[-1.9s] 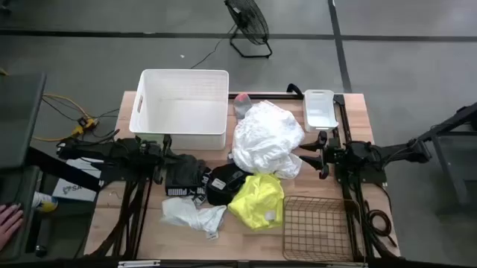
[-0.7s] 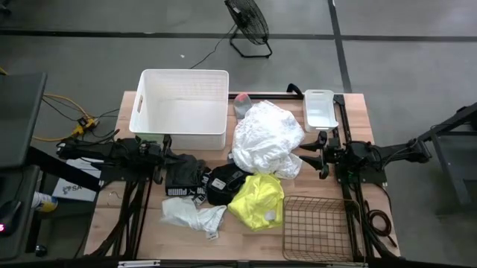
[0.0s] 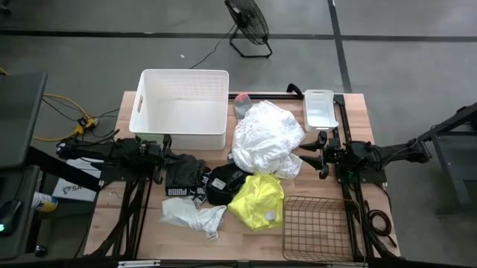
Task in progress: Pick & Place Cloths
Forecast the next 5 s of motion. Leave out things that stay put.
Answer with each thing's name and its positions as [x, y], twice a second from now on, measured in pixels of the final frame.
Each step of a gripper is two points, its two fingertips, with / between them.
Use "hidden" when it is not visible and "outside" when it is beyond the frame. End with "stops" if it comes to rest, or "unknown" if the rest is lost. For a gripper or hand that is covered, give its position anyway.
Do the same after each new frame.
robot's right gripper: [299, 156]/[299, 147] [299, 156]/[299, 147] [299, 156]/[299, 147] [299, 156]/[299, 147] [299, 156]/[299, 147] [299, 155]/[299, 146] [300, 148]/[301, 140] [295, 146]/[298, 137] [288, 149]/[289, 139] [280, 157]/[280, 141] [270, 147]/[278, 131]

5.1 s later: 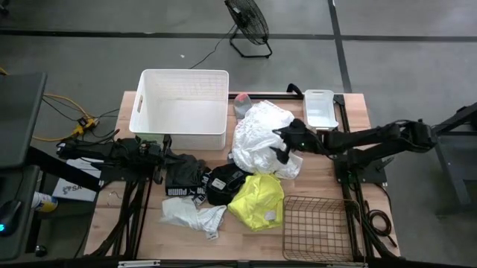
white towel: [267, 140] [267, 140] [265, 141] [263, 135] [262, 125] [267, 117] [276, 111] [280, 106] [276, 111] [275, 105] [281, 93]
robot's left gripper: [186, 161]/[186, 162] [186, 161]/[186, 162] [186, 161]/[186, 162] [186, 161]/[186, 162] [186, 161]/[186, 162] [186, 161]/[186, 162] [186, 162]/[186, 162] [180, 154]/[180, 155] [167, 146]/[167, 146] [164, 144]/[164, 144] [168, 132]/[167, 132]
robot's right gripper: [269, 145]/[277, 129] [265, 143]/[277, 133] [266, 146]/[273, 141] [261, 146]/[262, 146] [268, 118]/[268, 118] [291, 93]/[291, 93] [298, 92]/[298, 92] [301, 87]/[301, 86] [291, 91]/[291, 91] [290, 86]/[290, 85] [292, 75]/[292, 74]

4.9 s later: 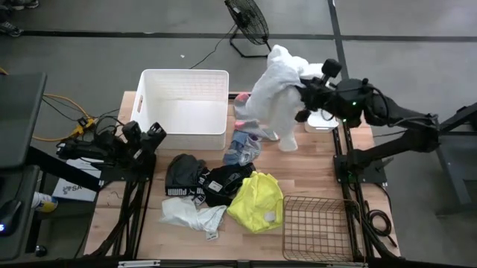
white towel: [279, 97] [291, 77] [288, 76] [284, 77] [257, 93] [253, 89] [233, 99] [241, 103] [243, 106] [241, 107] [236, 101]
robot's left gripper: [167, 135]/[166, 135] [166, 128]/[165, 128] [175, 120]/[174, 121] [191, 96]/[194, 107] [203, 74]/[214, 91] [222, 69]/[227, 87] [222, 68]/[227, 86] [233, 74]/[237, 91] [237, 76]/[239, 94] [238, 84]/[238, 87] [236, 83]/[236, 86]
robot's right gripper: [292, 79]/[292, 78] [298, 55]/[299, 55] [301, 51]/[301, 50] [298, 54]/[299, 53] [275, 67]/[275, 66] [272, 59]/[272, 58] [242, 69]/[242, 68] [239, 74]/[239, 74] [235, 80]/[235, 80] [235, 80]/[236, 79] [237, 79]/[237, 75]

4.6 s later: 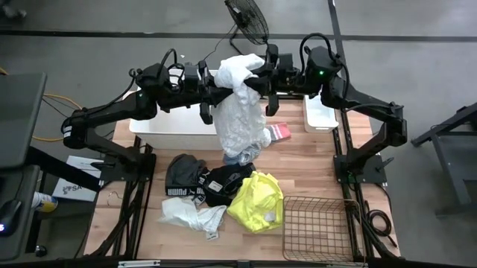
white towel: [241, 107] [235, 99] [230, 91] [210, 84] [187, 78] [178, 82] [179, 93] [181, 105] [181, 112] [181, 115] [181, 118]
robot's left gripper: [238, 84]/[238, 87] [235, 83]/[236, 86] [221, 73]/[222, 76] [188, 51]/[189, 54] [170, 48]/[172, 49] [177, 57]/[179, 58] [186, 78]/[188, 79] [188, 92]/[190, 93] [191, 102]/[192, 103] [197, 111]/[198, 112] [198, 117]/[198, 119]
robot's right gripper: [236, 80]/[236, 79] [239, 78]/[240, 72] [263, 71]/[267, 57] [271, 74]/[275, 61] [271, 74]/[276, 61] [271, 74]/[275, 61] [270, 77]/[275, 64] [270, 77]/[275, 65] [270, 79]/[275, 67] stops

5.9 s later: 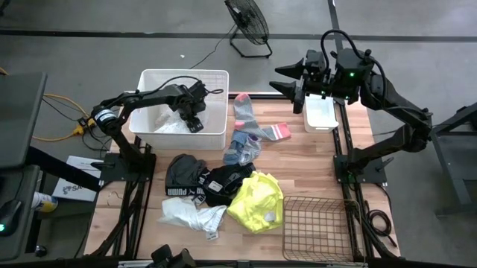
robot's left gripper: [189, 118]/[194, 126] [188, 107]/[195, 117] [193, 89]/[200, 100] [192, 93]/[198, 102] [190, 104]/[196, 115] [195, 121]/[201, 131] [198, 130]/[203, 141] [197, 138]/[201, 151] [194, 140]/[197, 153] stops
robot's right gripper: [270, 82]/[275, 71] [270, 82]/[275, 71] [270, 84]/[275, 72] [271, 92]/[276, 81] [269, 125]/[271, 112] [256, 172]/[256, 158] [246, 190]/[252, 181] [246, 209]/[256, 203] [249, 200]/[260, 196] [249, 200]/[261, 195] [251, 204]/[267, 198]

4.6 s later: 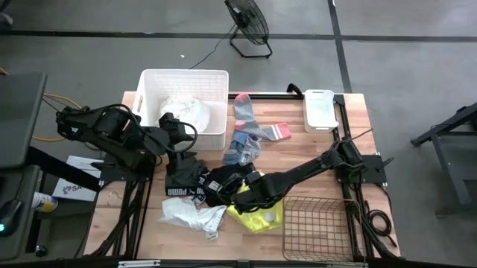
robot's right gripper: [249, 200]/[263, 195] [252, 205]/[268, 200] [255, 206]/[266, 202] [260, 207]/[263, 206] [256, 208]/[256, 208] [256, 208]/[256, 208] [258, 188]/[258, 188] [261, 189]/[261, 189] [259, 198]/[259, 197] [245, 198]/[251, 184] [248, 207]/[255, 191]

